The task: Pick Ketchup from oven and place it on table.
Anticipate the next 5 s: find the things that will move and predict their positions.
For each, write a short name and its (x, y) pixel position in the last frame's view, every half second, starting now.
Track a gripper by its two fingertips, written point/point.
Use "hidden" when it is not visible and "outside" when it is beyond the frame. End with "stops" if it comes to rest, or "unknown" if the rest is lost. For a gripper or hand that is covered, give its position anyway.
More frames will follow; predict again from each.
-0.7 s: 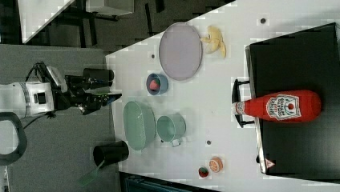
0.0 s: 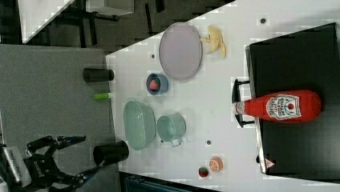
red plush ketchup bottle: (282, 106) (282, 106) (282, 106) (282, 106) (282, 106) (283, 105) (285, 105) (210, 97) (160, 97) (141, 106) (160, 114)
black robot gripper: (86, 138)/(103, 167) (155, 122)/(168, 155) (215, 108)/(225, 144) (245, 98)/(250, 136) (275, 89)/(276, 127) (286, 88)/(286, 124) (289, 91)/(290, 122) (213, 81)/(217, 114) (160, 82)/(167, 111) (139, 94)/(149, 112) (159, 104)/(169, 118)

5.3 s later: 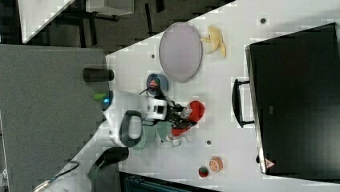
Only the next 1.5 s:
red plush ketchup bottle: (188, 118) (201, 113) (207, 110) (207, 110)
black robot gripper: (188, 109)/(197, 123) (196, 105)/(204, 122) (161, 98)/(172, 117) (93, 88)/(108, 110)

